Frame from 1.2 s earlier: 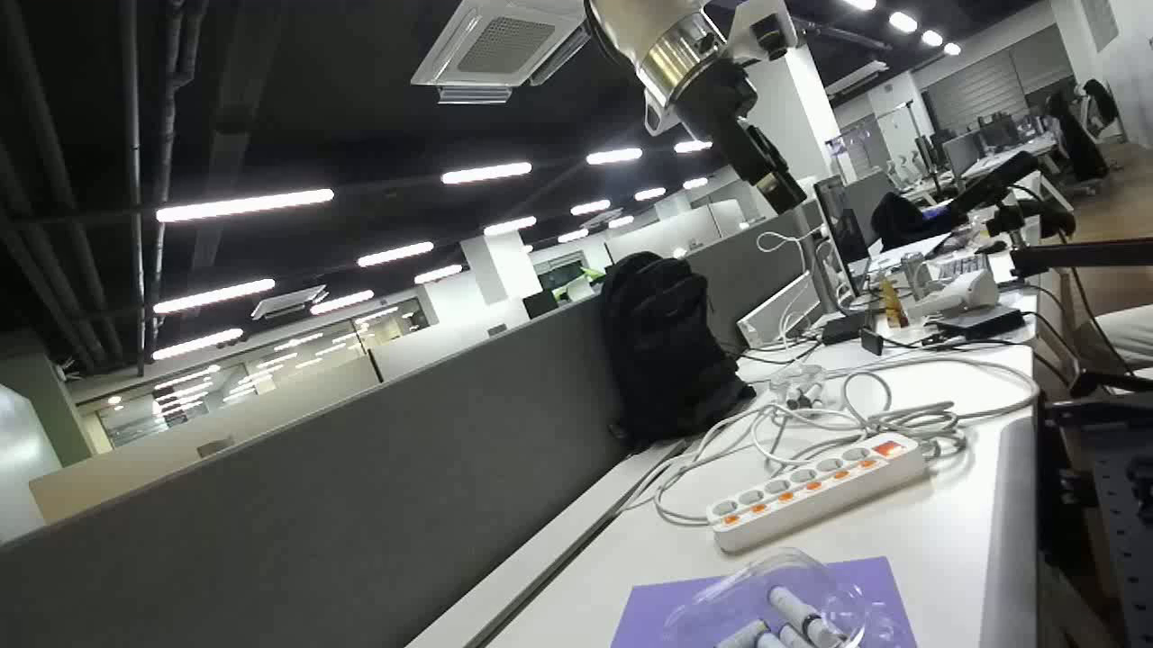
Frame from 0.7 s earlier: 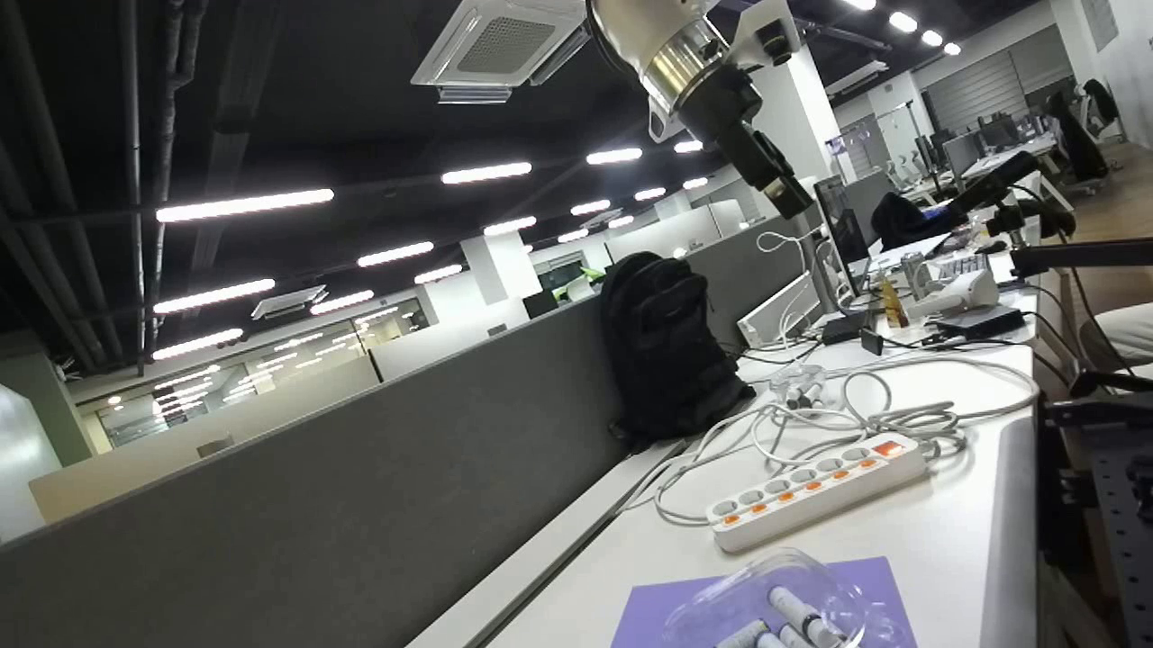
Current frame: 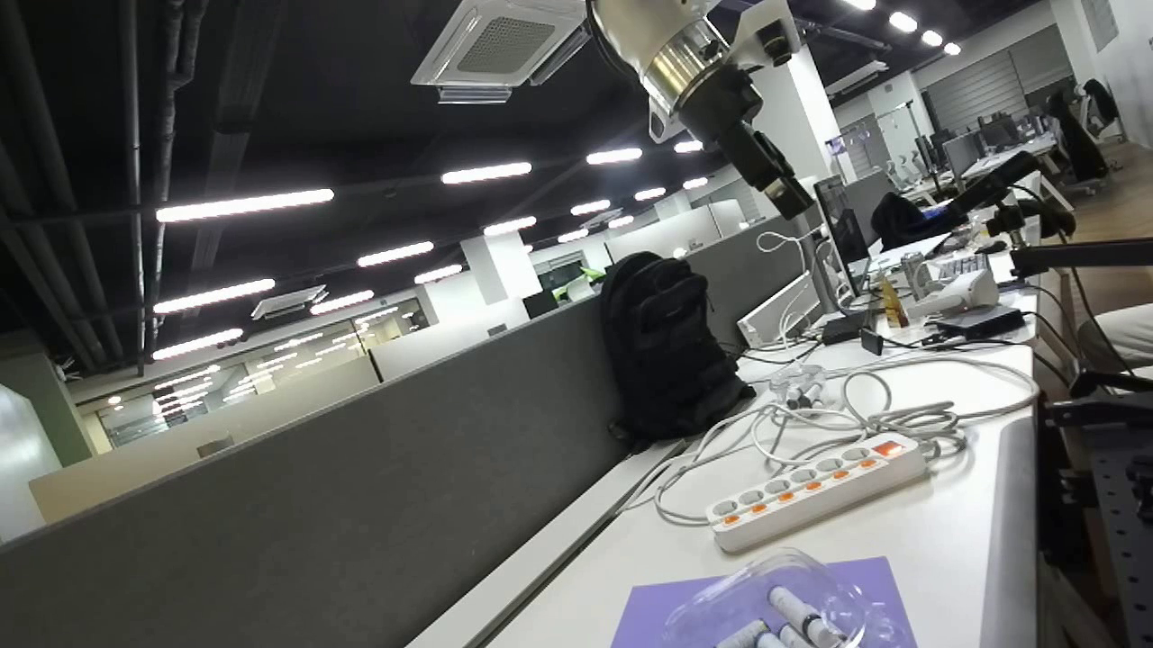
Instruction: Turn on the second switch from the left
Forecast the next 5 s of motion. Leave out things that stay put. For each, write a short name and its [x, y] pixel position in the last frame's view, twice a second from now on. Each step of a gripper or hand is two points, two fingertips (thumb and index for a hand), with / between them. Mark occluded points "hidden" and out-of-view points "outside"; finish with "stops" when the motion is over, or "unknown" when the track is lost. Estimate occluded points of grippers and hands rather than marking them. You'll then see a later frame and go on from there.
human hand: outside outside outside outside [1149, 198]/[1140, 203] [1141, 208]/[1129, 213] [1130, 194]/[1112, 199] [1134, 182]/[1116, 187] [1148, 182]/[1133, 185] [1141, 193]/[1126, 196] [1135, 203]/[1119, 207]
gripper: [802, 210]/[795, 215] [801, 211]/[795, 216] [818, 275]/[809, 294] [778, 298]/[760, 323] [750, 365]/[723, 392] [747, 420]/[733, 430] [734, 440]/[733, 441] [735, 446]/[734, 446] [745, 465]/[745, 466] [756, 487]/[755, 487] [761, 503]/[760, 503]

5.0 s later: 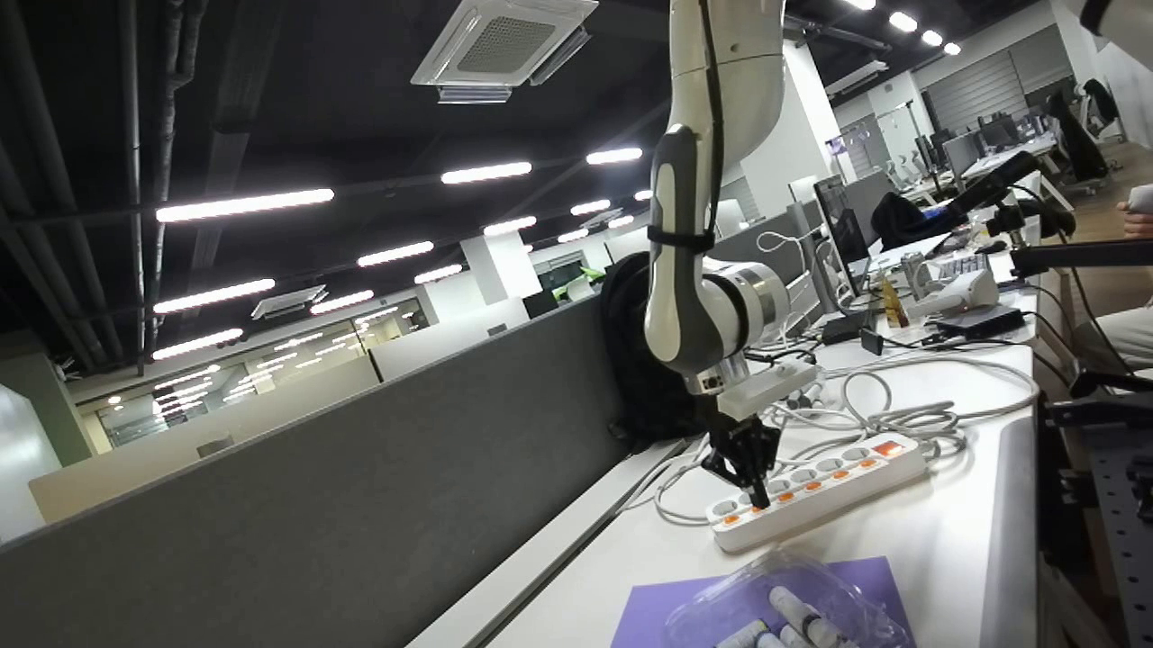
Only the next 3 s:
human hand: [1135, 203]/[1119, 207] [1129, 199]/[1111, 203] [1133, 200]/[1115, 204] [1134, 205]/[1118, 209] [1131, 219]/[1116, 224] [1128, 229]/[1115, 234] outside

